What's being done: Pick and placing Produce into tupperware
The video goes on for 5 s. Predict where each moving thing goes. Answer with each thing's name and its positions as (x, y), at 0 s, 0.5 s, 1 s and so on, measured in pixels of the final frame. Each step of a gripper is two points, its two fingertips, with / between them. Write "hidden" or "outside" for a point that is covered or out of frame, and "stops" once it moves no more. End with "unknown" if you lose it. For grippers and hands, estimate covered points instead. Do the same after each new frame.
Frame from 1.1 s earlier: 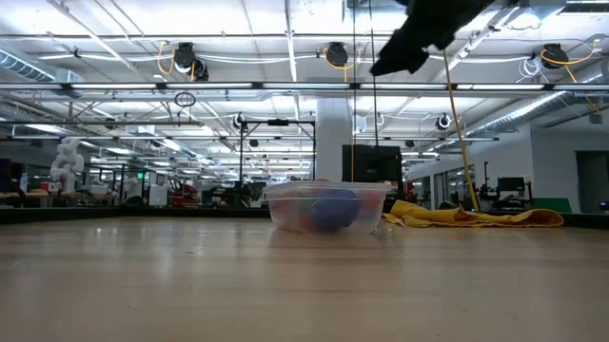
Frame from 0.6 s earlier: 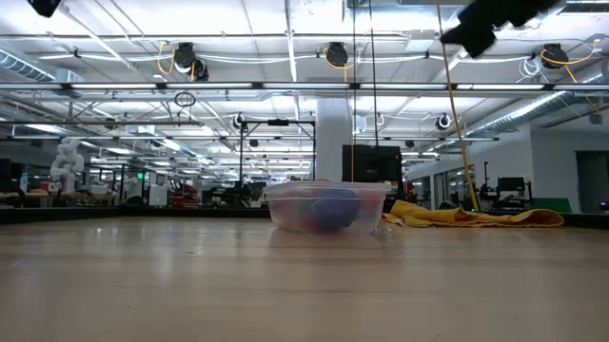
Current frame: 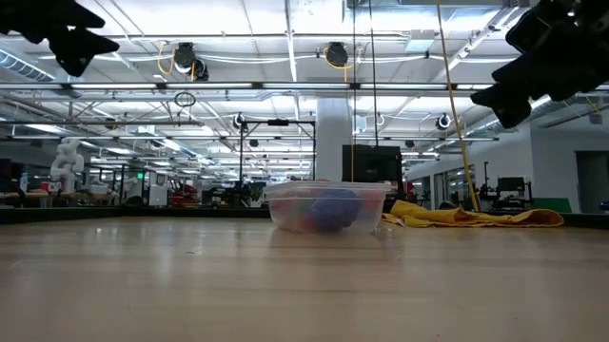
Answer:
robot's left gripper: (119, 52)/(106, 29) (105, 47)/(95, 25) (133, 71)/(122, 48) (154, 105)/(144, 90) (156, 106)/(147, 93) (157, 105)/(149, 93) (158, 94)/(150, 81) stops
robot's right gripper: (491, 60)/(474, 84) (508, 36)/(488, 61) (515, 63)/(495, 88) (523, 52)/(499, 77) (512, 64)/(489, 84) (490, 81)/(475, 96) (487, 67)/(472, 83) stops

